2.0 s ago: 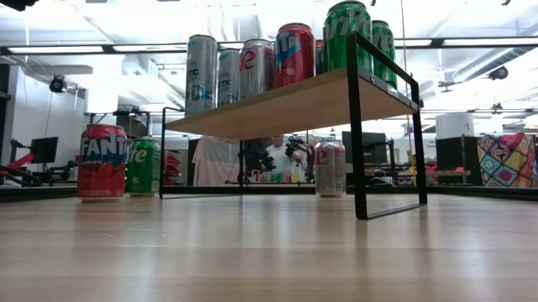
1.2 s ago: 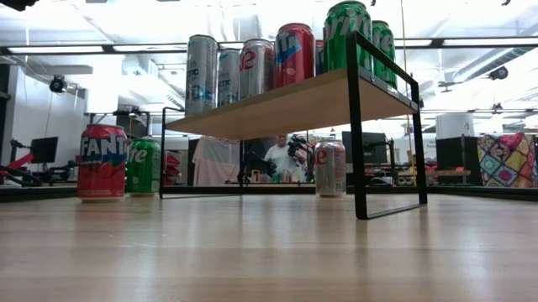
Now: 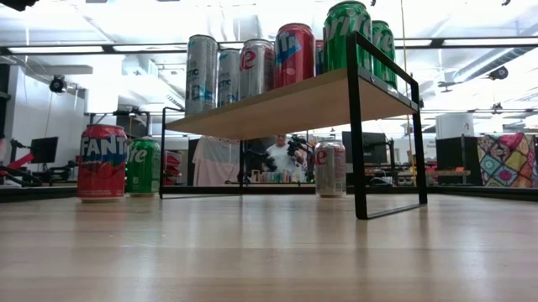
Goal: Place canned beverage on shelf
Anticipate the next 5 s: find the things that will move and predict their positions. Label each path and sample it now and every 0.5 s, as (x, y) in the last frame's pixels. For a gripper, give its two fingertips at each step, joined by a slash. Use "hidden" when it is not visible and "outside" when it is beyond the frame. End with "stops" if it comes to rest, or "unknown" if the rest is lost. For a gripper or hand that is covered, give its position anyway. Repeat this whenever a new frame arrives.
tall slim silver can: hidden hidden hidden hidden hidden (430, 11) (255, 2) (218, 8) (221, 11) (224, 12) (228, 13)

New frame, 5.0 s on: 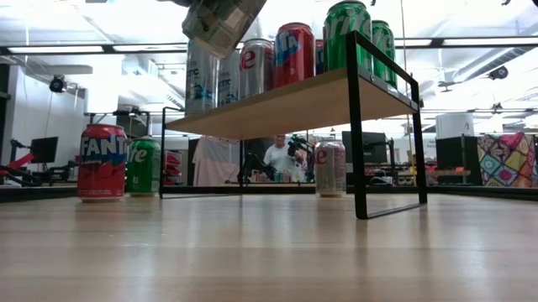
tall slim silver can: (228, 13) (201, 2) hidden hidden hidden hidden hidden (206, 2) (201, 10) (196, 24) (197, 39)
robot's right gripper: outside outside outside outside outside outside outside outside outside outside/(199, 1) (182, 7)/(201, 17)

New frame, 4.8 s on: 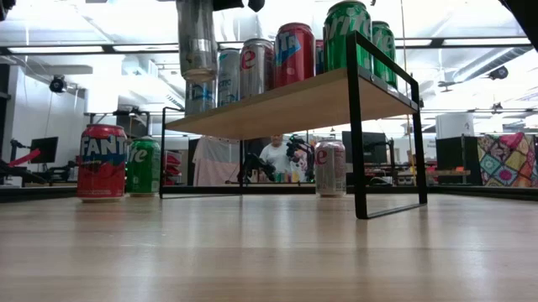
tall slim silver can: (197, 36) (197, 44) (200, 43) (207, 39) (211, 51) (212, 54) (212, 54) (213, 58) (214, 61) stops
robot's left gripper: outside outside outside outside outside outside (184, 60)/(186, 62) (188, 76)/(188, 76) (191, 85)/(191, 85) stops
robot's right gripper: outside/(200, 11) (181, 9)/(200, 19) (185, 9)/(203, 19) outside/(211, 9) (197, 13)/(214, 23) (198, 17)/(215, 27) (198, 18)/(215, 28) (198, 19)/(216, 29) (199, 27)/(217, 36) stops

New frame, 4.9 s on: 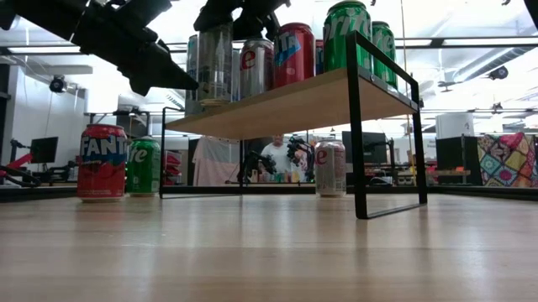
robot's left gripper: (195, 84)/(195, 84) (196, 85)/(196, 85) (199, 87)/(199, 87) (204, 95)/(204, 95) (206, 94)/(206, 94) stops
robot's right gripper: (199, 27)/(219, 37) (199, 28)/(219, 38) (200, 31)/(221, 41) (202, 33)/(222, 42) (202, 33)/(222, 42) (201, 25)/(221, 35) (200, 16)/(221, 26) outside/(228, 9) (224, 11)/(227, 13) (223, 24)/(223, 24) (224, 25)/(224, 25)

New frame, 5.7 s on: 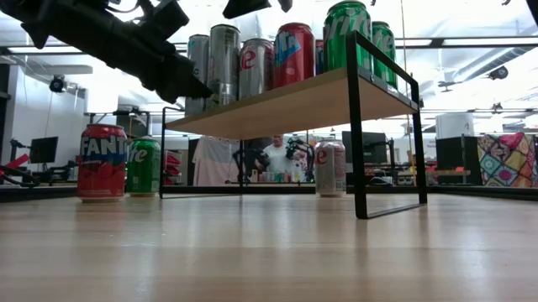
robot's left gripper: (208, 91)/(208, 91) (195, 44)/(196, 44) outside outside outside outside outside outside (174, 10)/(174, 10) stops
robot's right gripper: (227, 17)/(228, 17) (224, 12)/(224, 12) (224, 15)/(224, 16) (228, 26)/(229, 26) (229, 23)/(229, 23) (226, 11)/(226, 12) (232, 19)/(232, 19) (225, 12)/(225, 12) (240, 24)/(240, 24) (248, 38)/(249, 38) (242, 41)/(243, 41)

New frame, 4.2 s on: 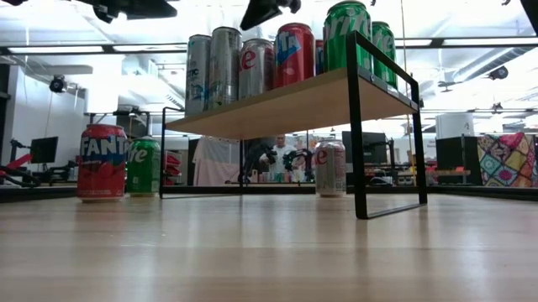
robot's left gripper: (175, 13)/(175, 13) (175, 13)/(175, 13) (175, 13)/(175, 13) (175, 12)/(175, 12) (175, 12)/(175, 12) (175, 12)/(175, 12) (175, 12)/(175, 12) (175, 12)/(175, 12) (175, 11)/(175, 11) (175, 11)/(175, 11) outside
robot's right gripper: (245, 29)/(245, 30) (249, 45)/(249, 45) (241, 40)/(241, 40) (244, 37)/(244, 37) (250, 22)/(250, 22) (255, 19)/(256, 19) (256, 22)/(256, 22) (256, 24)/(256, 25) (278, 4)/(278, 4) (303, 16)/(304, 16) (287, 21)/(287, 21)

